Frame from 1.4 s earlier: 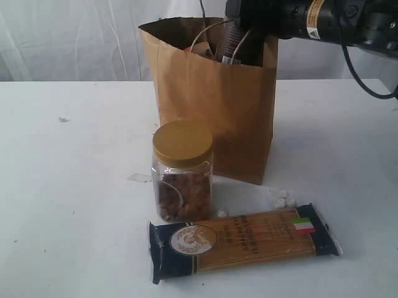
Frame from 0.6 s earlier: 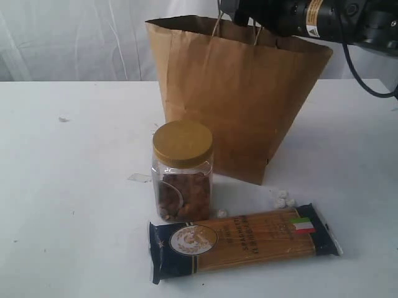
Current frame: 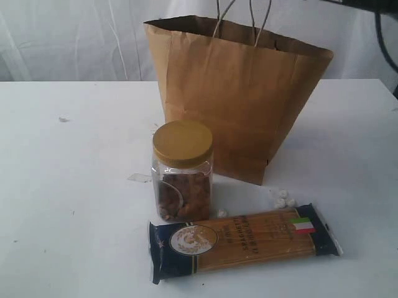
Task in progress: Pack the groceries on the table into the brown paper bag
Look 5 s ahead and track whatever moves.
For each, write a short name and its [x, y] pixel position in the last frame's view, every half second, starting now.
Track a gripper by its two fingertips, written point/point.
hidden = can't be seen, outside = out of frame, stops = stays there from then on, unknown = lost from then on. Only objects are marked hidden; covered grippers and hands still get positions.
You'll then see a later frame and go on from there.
robot's right gripper: outside outside outside [314, 205]/[315, 205] [337, 195]/[338, 195] [339, 198]/[339, 198] [370, 189]/[371, 189] outside [396, 208]/[396, 208] stops

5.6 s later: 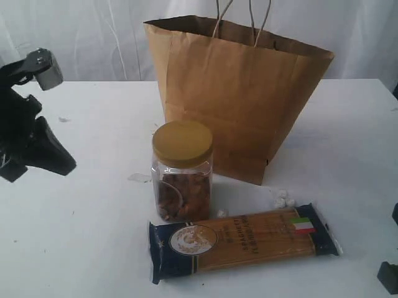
clear nut jar with yellow lid: [182, 171] [182, 171] [182, 171] [182, 171] [182, 171] [188, 168] [202, 172] [205, 174] [205, 174] [207, 170] [209, 165]
small white candy 4: [222, 214] [222, 214] [222, 214] [222, 214] [222, 214] [222, 214] [237, 212] [244, 212] stops
robot's left gripper: [77, 126]/[78, 127] [104, 131]/[119, 180] [121, 140]/[134, 181] [145, 135]/[152, 171] [159, 142]/[159, 175] [167, 135]/[171, 163] [188, 148]/[189, 180] [196, 153]/[197, 188] [196, 153]/[197, 188] [196, 152]/[199, 184] [196, 148]/[208, 180]

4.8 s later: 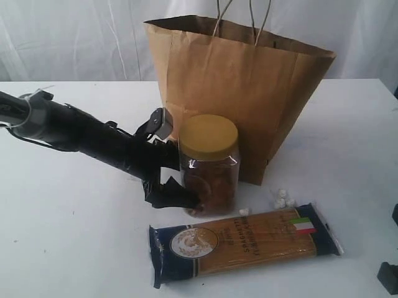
clear nut jar with yellow lid: [209, 165] [210, 164] [214, 162] [209, 171] [190, 192] [163, 153] [149, 34] [144, 5] [154, 21] [155, 26] [144, 17]
robot's left gripper: [195, 148]/[207, 181] [196, 149]/[209, 178] [197, 156]/[213, 175] [181, 130]/[199, 149] [164, 126]/[184, 147] [129, 69]/[153, 103] outside outside outside outside outside
robot's right gripper: [396, 210]/[396, 210] [396, 210]/[396, 210] [396, 210]/[396, 210] [396, 211]/[396, 210] [396, 211]/[396, 210] [396, 211]/[396, 210] [396, 211]/[396, 210] [396, 211]/[396, 210] outside [397, 89]/[397, 89] [356, 86]/[356, 86]

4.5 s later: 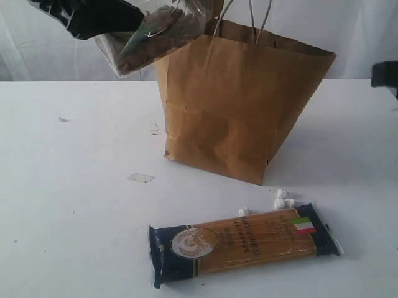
clear nut jar with yellow lid: [155, 26] [144, 17] [133, 8] hidden hidden [171, 2] [167, 3] [175, 10] [182, 17] [183, 21] [192, 20]
robot's right gripper: [397, 89]/[397, 89] [356, 86]/[356, 86] [262, 33]/[262, 33] [245, 50]/[245, 50] [244, 58]/[244, 58] [242, 58]/[242, 58] [230, 37]/[230, 37] [224, 48]/[224, 48] [234, 54]/[234, 54] [243, 38]/[243, 38] [242, 63]/[242, 63]

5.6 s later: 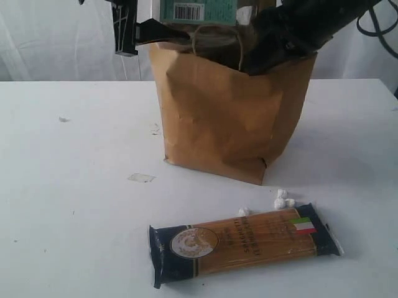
clear nut jar with yellow lid: [214, 26] [224, 27] [229, 33] [228, 32] [226, 31] [225, 30] [227, 34] [236, 48] [240, 59] stops
robot's right gripper: [241, 68]/[241, 68] [244, 58]/[244, 58] [261, 53]/[261, 53] [273, 55]/[273, 55] [270, 33]/[270, 33] [266, 69]/[266, 69] [265, 69]/[265, 69] [265, 69]/[265, 69] [264, 68]/[264, 68] [279, 34]/[279, 34] outside

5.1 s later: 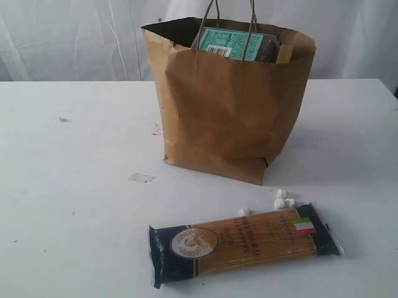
small white candy 1: [290, 202] [290, 202] [290, 202] [290, 202] [290, 202] [290, 201] [289, 196] [289, 191] [280, 141] [269, 80] [257, 19]
small white candy 2: [282, 194] [282, 194] [282, 194] hidden hidden hidden hidden [262, 193] stops
small white candy 3: [280, 203] [280, 203] [280, 203] [280, 203] [280, 203] [280, 202] [280, 198] [281, 194] stops
robot's right gripper: outside outside [341, 194]/[341, 194] [311, 187]/[313, 186] [280, 196]/[299, 188] [276, 200]/[295, 191] [282, 206]/[287, 203] [290, 198]/[291, 198] [303, 174]/[305, 173] [319, 149]/[321, 149] [259, 19]/[260, 19]

